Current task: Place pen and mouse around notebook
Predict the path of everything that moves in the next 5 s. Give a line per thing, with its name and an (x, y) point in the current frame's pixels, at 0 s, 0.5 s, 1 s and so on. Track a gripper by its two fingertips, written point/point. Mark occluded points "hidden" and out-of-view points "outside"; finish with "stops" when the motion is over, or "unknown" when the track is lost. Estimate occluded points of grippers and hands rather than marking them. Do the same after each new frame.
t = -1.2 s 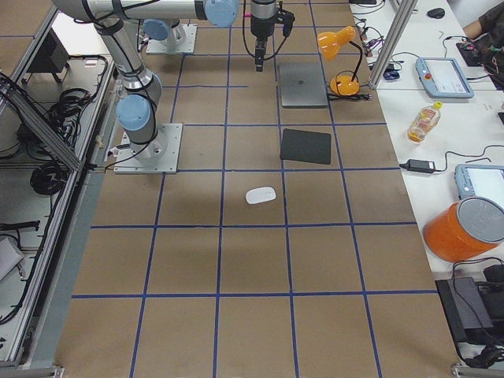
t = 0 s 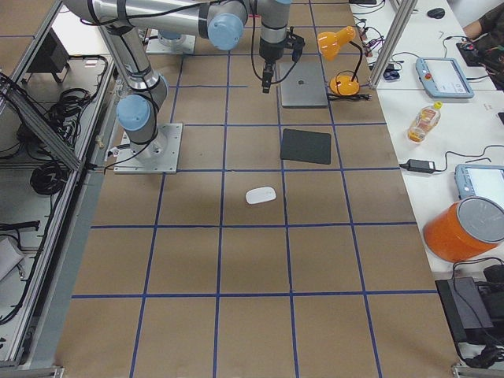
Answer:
pink pen: (254, 15) (254, 15) (254, 15) (254, 15) (254, 15) (254, 19) (254, 28) (253, 43) (251, 64) (250, 77) (250, 84)
left gripper: outside outside (254, 10)/(255, 15) (255, 11)/(255, 16) (256, 13)/(256, 16) (256, 17)/(257, 20) (256, 27)/(258, 29) (254, 41)/(258, 43) (251, 60)/(255, 61) (250, 69)/(259, 71) (251, 71)/(266, 74)
right gripper: (265, 93)/(267, 84) (280, 139)/(283, 129) (293, 182)/(297, 171) (286, 190)/(288, 179) (279, 197)/(278, 186) (273, 203)/(271, 191) (270, 205)/(267, 191) stops

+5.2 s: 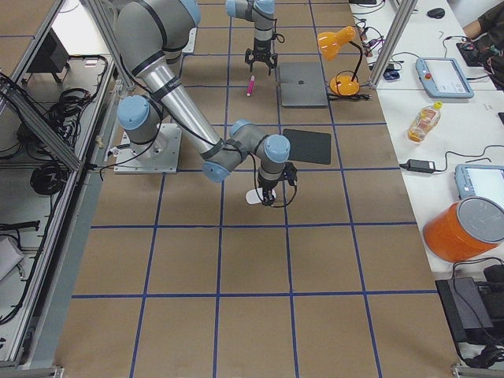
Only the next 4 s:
white computer mouse: (261, 195) (261, 195) (278, 177) (297, 157) (308, 145) (311, 143) stops
left gripper: (251, 72)/(269, 75) (251, 54)/(268, 62) outside outside outside outside outside outside outside
right gripper: (269, 205)/(265, 191) (269, 204)/(265, 191) (284, 185)/(282, 173) (302, 165)/(301, 153) (312, 152)/(312, 141) (315, 150)/(315, 139) (311, 140)/(311, 129) (290, 110)/(291, 101) (276, 91)/(279, 83)

